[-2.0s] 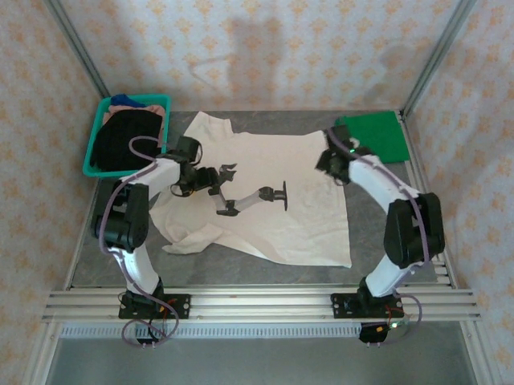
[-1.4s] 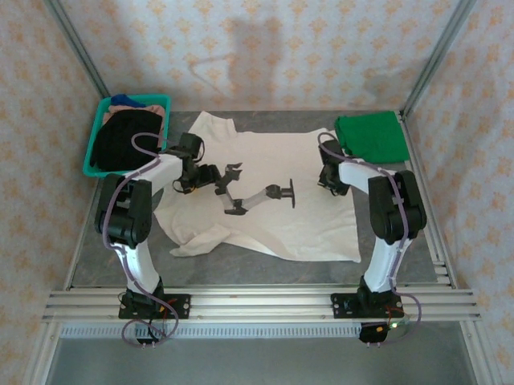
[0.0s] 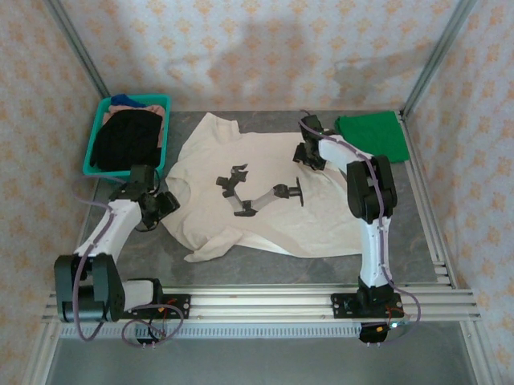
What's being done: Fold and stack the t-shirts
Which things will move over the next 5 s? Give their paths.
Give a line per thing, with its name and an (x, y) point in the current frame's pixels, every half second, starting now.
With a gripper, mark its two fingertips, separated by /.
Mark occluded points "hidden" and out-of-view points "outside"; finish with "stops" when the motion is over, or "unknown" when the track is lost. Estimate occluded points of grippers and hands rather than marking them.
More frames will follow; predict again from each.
white t-shirt with robot arm print: (267, 190) (267, 190) (266, 190) (265, 188) (264, 186) (262, 181) (259, 176) (259, 175) (260, 176) stops
robot's left gripper: (157, 217)/(173, 207) (181, 229)/(199, 225) (180, 258)/(197, 252) (197, 250)/(197, 250) (180, 223)/(180, 223) (173, 191)/(173, 191) (184, 173)/(184, 173) (192, 161)/(192, 161) (179, 178)/(179, 178) (180, 203)/(180, 203) (187, 183)/(187, 183)
robot's right gripper: (301, 159)/(316, 164) (338, 180)/(358, 188) (352, 227)/(370, 242) (352, 233)/(365, 247) (359, 241)/(359, 241) (359, 204)/(359, 204) (344, 184)/(344, 184) (353, 186)/(353, 186) (357, 214)/(357, 214) (364, 223)/(365, 224) (355, 196)/(360, 198)

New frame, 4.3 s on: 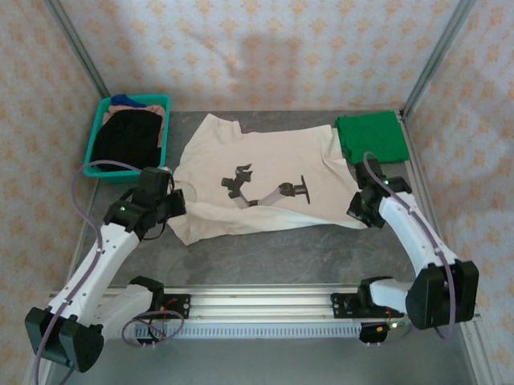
robot's left gripper: (178, 201)/(178, 201) (186, 191)/(186, 191) (189, 177)/(189, 177) (189, 178)/(189, 178) (189, 178)/(189, 178) (188, 176)/(188, 176) (186, 171)/(186, 171) (188, 170)/(188, 170) (169, 173)/(197, 167) (184, 234)/(199, 229) (175, 219)/(175, 219)
robot's right gripper: (363, 217)/(364, 218) (358, 205)/(359, 206) (358, 189)/(371, 194) (345, 211)/(358, 219) (353, 200)/(364, 209) (353, 192)/(363, 197) (363, 184)/(363, 184) (361, 187)/(361, 187) (347, 174)/(357, 179) (325, 200)/(336, 205) (340, 205)/(350, 211)

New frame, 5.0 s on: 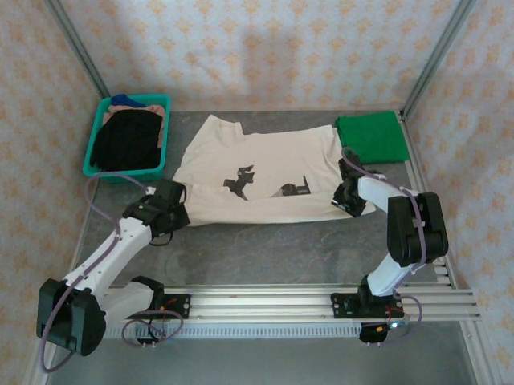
white t-shirt with robot arm print: (265, 175) (265, 180) (265, 180) (264, 182) (263, 190) (261, 199) stops
robot's left gripper: (176, 220)/(176, 220) (156, 232)/(171, 225) (171, 233)/(171, 233) (158, 226)/(166, 220) (195, 213)/(208, 208) (167, 235)/(180, 228) (173, 179)/(195, 169) (202, 137)/(219, 133) (195, 139)/(206, 134) (198, 139)/(198, 139) (198, 126)/(198, 126)
robot's right gripper: (340, 205)/(350, 211) (342, 207)/(353, 214) (343, 200)/(354, 207) (347, 209)/(362, 220) (329, 194)/(344, 203) (336, 215)/(351, 227) (341, 159)/(356, 167) (330, 153)/(342, 160) (334, 157)/(347, 163) (332, 153)/(345, 158) (332, 157)/(337, 159)

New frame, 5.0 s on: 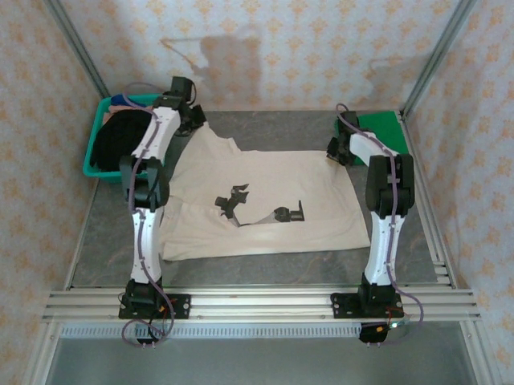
white t-shirt with robot arm print: (260, 200) (260, 200) (261, 203) (261, 202) (260, 200) (260, 199) (260, 201) (262, 217) (263, 218) (263, 215) (263, 201)
robot's left gripper: (198, 125)/(198, 125) (196, 142)/(196, 142) (182, 154)/(182, 154) (175, 153)/(175, 153) (176, 134)/(176, 134) (178, 137)/(178, 137) (170, 151)/(170, 151) (167, 208)/(167, 208) (168, 210)/(168, 210) (171, 188)/(171, 188) (172, 140)/(172, 140)
robot's right gripper: (332, 157)/(337, 159) (335, 163)/(342, 166) (337, 152)/(344, 155) (332, 147)/(339, 151) (336, 147)/(336, 147) (338, 143)/(338, 143) (345, 151)/(345, 151) (353, 182)/(353, 182) (366, 190)/(366, 190) (366, 166)/(366, 166) (368, 146)/(368, 146)

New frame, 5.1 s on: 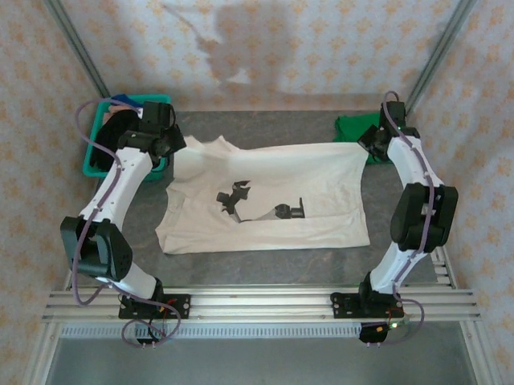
white t-shirt with robot arm print: (263, 197) (263, 204) (263, 212) (263, 217) (263, 217) (263, 217) (263, 217) (263, 217) (263, 217) (263, 217) (263, 208)
robot's left gripper: (171, 141)/(171, 141) (168, 192)/(168, 192) (173, 218)/(173, 218) (170, 226)/(174, 224) (170, 218)/(185, 211) (181, 219)/(190, 214) (188, 220)/(188, 220) (183, 207)/(183, 207) (177, 203)/(177, 203) (177, 203)/(177, 203) (173, 195)/(173, 195)
robot's right gripper: (369, 146)/(369, 146) (363, 189)/(363, 189) (363, 204)/(363, 204) (365, 212)/(371, 217) (362, 199)/(370, 205) (359, 201)/(366, 206) (359, 202)/(365, 206) (363, 199)/(363, 199) (365, 195)/(366, 196) (355, 200)/(363, 206) (360, 199)/(360, 199)

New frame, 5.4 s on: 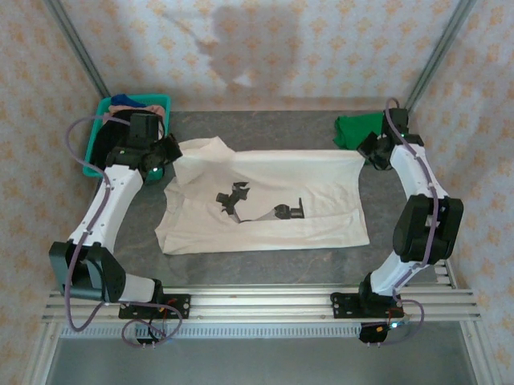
white t-shirt with robot arm print: (263, 199) (263, 217) stops
robot's left gripper: (173, 150)/(173, 150) (167, 199)/(167, 199) (172, 224)/(172, 224) (169, 231)/(176, 227) (185, 215)/(197, 210) (204, 207)/(217, 205) (212, 204)/(212, 204) (206, 178)/(206, 178) (194, 172)/(194, 172) (198, 212)/(198, 212) (183, 221)/(198, 218)
robot's right gripper: (366, 154)/(366, 154) (361, 191)/(361, 191) (362, 200)/(362, 200) (364, 201)/(370, 205) (352, 200)/(359, 204) (361, 199)/(369, 204) (355, 199)/(361, 203) (359, 189)/(359, 189) (357, 176)/(357, 176) (356, 200)/(359, 202) (354, 193)/(361, 199)

